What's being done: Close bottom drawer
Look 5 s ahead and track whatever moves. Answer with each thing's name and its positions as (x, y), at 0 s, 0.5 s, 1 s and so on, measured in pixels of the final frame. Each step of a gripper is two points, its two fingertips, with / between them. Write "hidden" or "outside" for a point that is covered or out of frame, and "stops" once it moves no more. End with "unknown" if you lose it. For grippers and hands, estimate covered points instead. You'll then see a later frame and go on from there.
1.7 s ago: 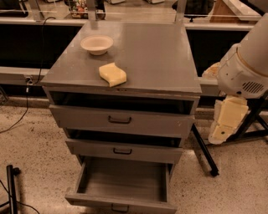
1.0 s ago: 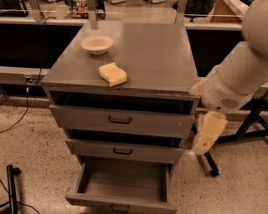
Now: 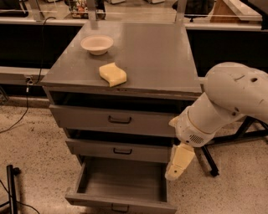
robot gripper with yellow fingers: (170, 178)/(170, 123) (163, 191)/(166, 137) (157, 204)/(162, 152) (149, 212)/(155, 164) (140, 212)/(145, 173) (136, 212)/(146, 171) (135, 212)/(145, 171) (134, 209)/(144, 168) (132, 206)/(143, 166) (133, 210)/(141, 169) (132, 207)/(137, 178)

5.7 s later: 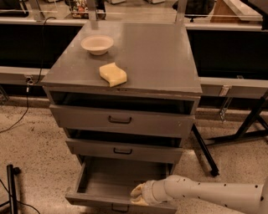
grey drawer with black handle: (122, 185) (122, 185) (122, 185) (122, 185) (122, 185) (122, 185) (122, 185) (122, 184) (123, 183) (123, 181) (124, 178)
robot gripper with yellow fingers: (131, 201)/(131, 194) (133, 200)/(133, 196) (132, 204)/(133, 201) (132, 207)/(133, 204) (134, 212)/(134, 210) (135, 212)/(135, 212) (134, 212)/(135, 212) (134, 212)/(134, 212) (134, 212)/(134, 210) (134, 210)/(134, 207) (134, 205)/(135, 202)

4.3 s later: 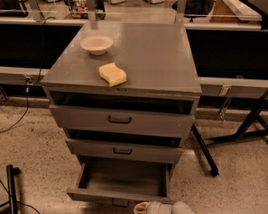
grey drawer with black handle: (123, 181) (124, 179) (124, 176) (125, 172) (125, 171) (125, 170) (125, 168) (125, 167) (126, 163) (126, 161) (126, 160)
robot gripper with yellow fingers: (134, 211)/(134, 208) (134, 206)/(134, 204) (134, 202)/(135, 199) (135, 196)/(136, 193) (134, 194)/(134, 191) (133, 191)/(133, 189) (135, 188)/(135, 186) (136, 185)/(137, 183) (138, 181)/(138, 178) (138, 178)/(139, 175) (137, 178)/(138, 175)

